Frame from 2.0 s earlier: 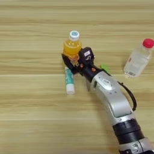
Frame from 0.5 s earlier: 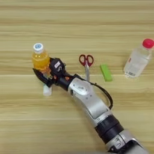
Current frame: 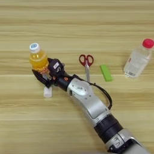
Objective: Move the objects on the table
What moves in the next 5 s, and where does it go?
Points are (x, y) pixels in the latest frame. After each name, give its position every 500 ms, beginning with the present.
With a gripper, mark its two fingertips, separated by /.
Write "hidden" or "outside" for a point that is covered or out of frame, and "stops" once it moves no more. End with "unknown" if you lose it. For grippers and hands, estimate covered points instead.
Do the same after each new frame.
orange juice bottle: (41, 63) (47, 63) (42, 59) (43, 62) (43, 65) (45, 67) (45, 67) (46, 66) (47, 66) (49, 66) (50, 66)
teal and white glue stick: (49, 83) (57, 83) (58, 82) (61, 83) (64, 83) (73, 85) (78, 86) (79, 86) stops
black robot gripper: (32, 70)/(47, 58) (39, 70)/(53, 58) (34, 67)/(50, 54) (34, 69)/(49, 58) (34, 72)/(49, 62) (36, 76)/(52, 64) (34, 77)/(52, 62) (37, 74)/(55, 59) (40, 70)/(58, 56) (50, 72)/(69, 59) (61, 77)/(81, 65)

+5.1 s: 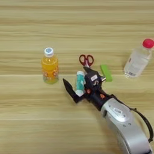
teal and white glue stick: (80, 86) (80, 86) (80, 86) (80, 86) (79, 86) (78, 85) (74, 84) (78, 78) (91, 67) (106, 67) (122, 71)
black robot gripper: (63, 78)/(83, 67) (67, 89)/(88, 80) (67, 94)/(87, 86) (67, 94)/(86, 86) (68, 93)/(84, 87) (71, 92)/(82, 88) (73, 92)/(82, 89) (76, 87)/(85, 84) (89, 75)/(98, 73) (103, 75)/(113, 73) (118, 78)/(129, 77)

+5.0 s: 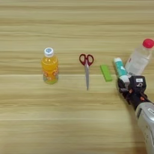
teal and white glue stick: (122, 71) (118, 73) stops
red-handled scissors: (87, 69) (87, 69) (87, 69) (87, 69) (87, 69) (87, 69) (87, 69) (87, 69) (87, 69) (84, 69) (80, 69)
black robot gripper: (118, 78)/(129, 77) (114, 80)/(125, 79) (112, 81)/(127, 78) (107, 74)/(129, 71) (95, 72)/(116, 68) (84, 71)/(104, 65) (72, 69)/(91, 63) (75, 73)/(92, 67) (76, 74)/(90, 67) (77, 74)/(87, 69) (77, 75)/(83, 72)

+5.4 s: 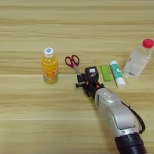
red-handled scissors: (76, 69) (72, 71) (69, 71) (69, 71) (69, 72) stops
black robot gripper: (78, 75)/(81, 74) (73, 76)/(76, 75) (69, 78)/(74, 76) (63, 82)/(75, 77) (58, 86)/(74, 78) (52, 87)/(71, 76) (45, 86)/(64, 74) (42, 84)/(61, 71) (40, 80)/(59, 68) (39, 76)/(57, 64) (36, 72)/(54, 61)

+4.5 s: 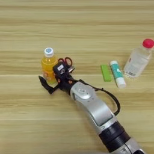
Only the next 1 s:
black robot gripper: (39, 76)/(57, 64) (36, 72)/(54, 61) (39, 71)/(54, 62)

